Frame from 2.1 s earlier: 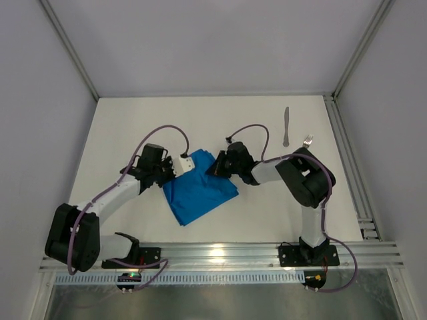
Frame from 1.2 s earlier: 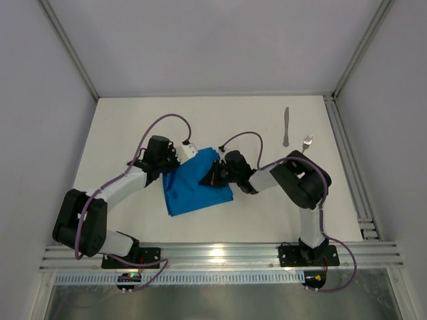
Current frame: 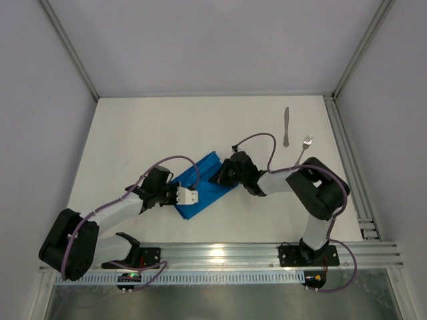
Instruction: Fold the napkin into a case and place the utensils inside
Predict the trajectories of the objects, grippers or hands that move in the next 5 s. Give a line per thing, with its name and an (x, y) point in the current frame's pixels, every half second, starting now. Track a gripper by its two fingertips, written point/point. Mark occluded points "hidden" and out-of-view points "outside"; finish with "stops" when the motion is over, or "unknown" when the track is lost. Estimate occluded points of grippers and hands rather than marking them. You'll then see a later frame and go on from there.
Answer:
blue cloth napkin: (202, 185) (202, 185) (202, 185) (202, 187) (202, 190) (199, 196) (198, 203) (199, 206) (199, 205) (198, 197) (196, 179)
robot's left gripper: (176, 195)/(176, 195) (176, 194)/(176, 194) (176, 194)/(176, 194) (175, 190)/(176, 196) (176, 186)/(177, 201) (170, 179)/(174, 186) (167, 193)/(170, 201) (162, 173)/(172, 186) (162, 195)/(167, 201) (169, 185)/(169, 185) (160, 154)/(169, 162)
robot's right gripper: (210, 180)/(210, 180) (209, 143)/(220, 144) (211, 153)/(217, 153) (216, 160)/(216, 160) (218, 163)/(218, 163) (218, 168)/(218, 168) (220, 177)/(220, 177) (224, 183)/(224, 183) (223, 185)/(223, 185) (222, 173)/(222, 173) (220, 161)/(220, 161)

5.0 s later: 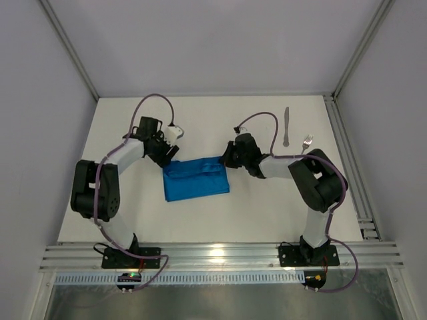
robot's left gripper: (161, 155)/(169, 164) (172, 173)/(175, 178) (172, 174)/(172, 174) (168, 177)/(168, 177) (170, 178)/(170, 178) (171, 177)/(171, 177) (169, 183)/(169, 183) (169, 182)/(169, 183) (169, 182)/(172, 190) (166, 177)/(167, 178) (164, 190)/(164, 190)
robot's right gripper: (220, 161)/(220, 161) (222, 167)/(222, 167) (223, 169)/(223, 169) (217, 147)/(220, 146) (212, 191)/(212, 191) (211, 189)/(211, 189) (213, 188)/(213, 188) (203, 159)/(203, 159) (207, 167)/(207, 167) stops

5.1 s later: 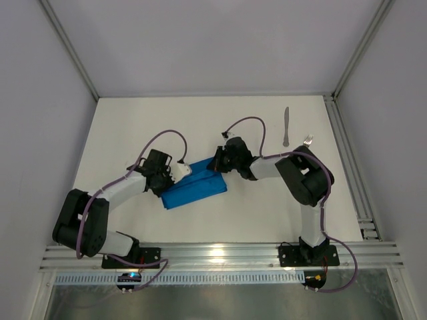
robot's left gripper: (164, 190)/(164, 190) (167, 176)/(167, 176) (160, 185)/(160, 185) (161, 184)/(161, 184) (161, 183)/(162, 184) (171, 181)/(172, 183) (170, 185)/(171, 186) stops
robot's right gripper: (208, 167)/(208, 167) (208, 167)/(208, 167) (208, 167)/(208, 167) (202, 169)/(202, 169) (195, 178)/(195, 178) (196, 177)/(196, 177) (201, 173)/(206, 162) (223, 196)/(218, 182) (227, 191)/(221, 179) (225, 191)/(225, 191) (219, 190)/(219, 190)

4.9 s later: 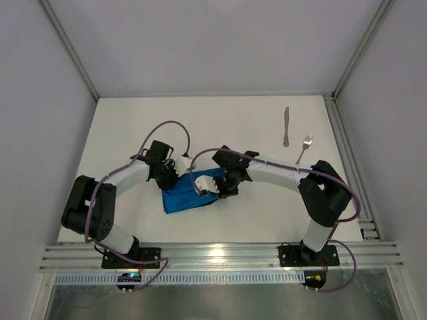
blue cloth napkin: (193, 190) (190, 186) (189, 183) (187, 181) stops
robot's left gripper: (172, 186)/(173, 188) (172, 186)/(172, 188) (172, 186)/(172, 188) (171, 185)/(172, 188) (170, 182)/(173, 190) (178, 164)/(185, 177) (195, 176)/(202, 192) (196, 180)/(197, 182) (197, 182)/(197, 182) stops
robot's right gripper: (222, 197)/(222, 197) (215, 182)/(215, 182) (210, 176)/(210, 176) (206, 172)/(206, 172) (205, 169)/(205, 169) (205, 170)/(205, 170) (205, 170)/(205, 170) (206, 171)/(206, 171) (210, 173)/(214, 172) (207, 149)/(208, 149) (209, 167)/(209, 167)

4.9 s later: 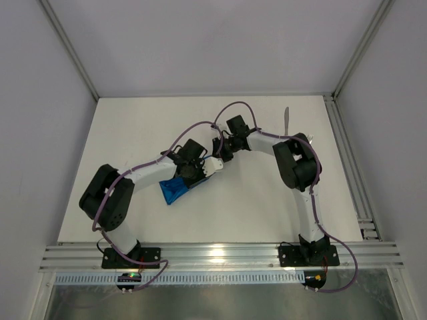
blue cloth napkin: (185, 180) (186, 178) (188, 177) (187, 178) (187, 179) (187, 179) (187, 179) (188, 178) (188, 177) (189, 175) (190, 171)
robot's left gripper: (196, 184)/(197, 185) (198, 174)/(198, 175) (196, 174)/(197, 178) (196, 177)/(196, 180) (196, 178)/(197, 181) (196, 178)/(196, 182) (196, 178)/(196, 182) (194, 174)/(196, 185) (164, 161)/(171, 168) (163, 174)/(165, 177) (165, 171)/(167, 173)
robot's right gripper: (210, 166)/(210, 166) (209, 167)/(209, 167) (210, 168)/(211, 168) (213, 158)/(219, 155) (211, 164)/(216, 158) (208, 169)/(213, 163) (207, 171)/(210, 169) (208, 172)/(208, 172) (207, 172)/(207, 172) (205, 168)/(205, 168) (210, 164)/(210, 164)

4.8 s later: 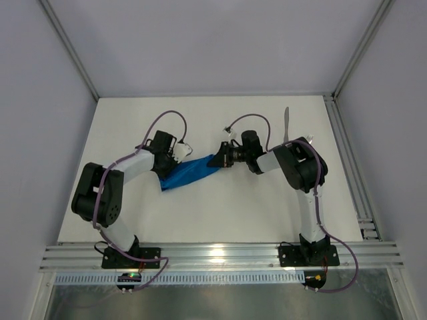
blue cloth napkin: (189, 173) (191, 170) (192, 167) (192, 167) (193, 167) (193, 167) (195, 167) (195, 167) (195, 167) (199, 174) (204, 182)
robot's left gripper: (164, 173)/(166, 175) (165, 170)/(167, 173) (158, 158)/(168, 167) (170, 167)/(179, 180) (174, 173)/(174, 173) (175, 173)/(175, 173) (176, 174)/(176, 174) (176, 175)/(176, 175) (177, 174)/(177, 174) (180, 178)/(180, 178) (185, 181)/(185, 182)
robot's right gripper: (207, 165)/(207, 165) (210, 164)/(210, 164) (212, 164)/(212, 164) (212, 163)/(212, 163) (211, 162)/(214, 163) (216, 153)/(226, 150) (191, 168)/(193, 153) (199, 145)/(202, 140) (209, 151)/(214, 150) (219, 167)/(221, 167) (221, 174)/(229, 170)

